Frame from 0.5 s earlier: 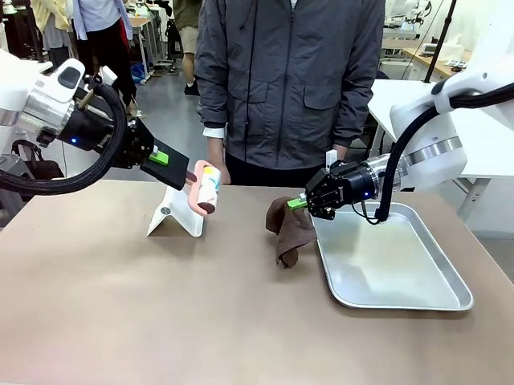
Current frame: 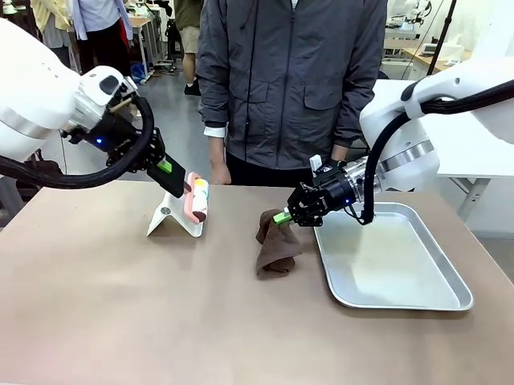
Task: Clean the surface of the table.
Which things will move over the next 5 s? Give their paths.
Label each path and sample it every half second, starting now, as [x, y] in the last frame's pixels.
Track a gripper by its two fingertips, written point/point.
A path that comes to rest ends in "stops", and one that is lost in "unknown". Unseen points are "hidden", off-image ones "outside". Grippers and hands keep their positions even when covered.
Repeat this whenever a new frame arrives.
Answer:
pink lint roller with black handle: [181, 188] [181, 193] [181, 197] [181, 201] stops
brown cloth: [278, 242] [278, 242] [279, 242] [279, 242] [279, 242] [279, 242] [279, 242] [279, 242] [279, 242] [283, 242] [309, 237]
robot's left gripper: [172, 172]/[164, 175] [173, 179]/[166, 182] [177, 187]/[170, 190] [176, 185]/[169, 188] [177, 184]/[169, 188] [176, 183]/[169, 186] [181, 176]/[153, 188] [164, 168]/[138, 180] [158, 158]/[126, 175] [151, 153]/[121, 173] [124, 149]/[100, 173]
robot's right gripper: [276, 224]/[275, 222] [278, 223]/[277, 222] [278, 223]/[277, 221] [278, 223]/[277, 221] [278, 223]/[277, 221] [278, 223]/[277, 221] [278, 223]/[277, 221] [278, 223]/[277, 221] [286, 232]/[276, 210] [291, 229]/[279, 207] [339, 224]/[314, 205]

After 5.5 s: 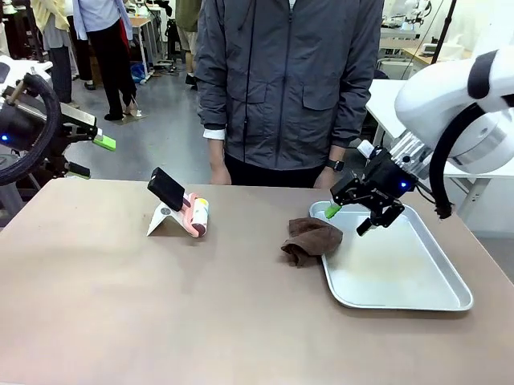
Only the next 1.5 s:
robot's left gripper: [116, 149]/[94, 175] [81, 148]/[81, 183] [17, 130]/[45, 175] [19, 131]/[45, 176]
robot's right gripper: [356, 233]/[326, 215] [359, 215]/[353, 180] [409, 208]/[426, 170] [399, 214]/[413, 176]

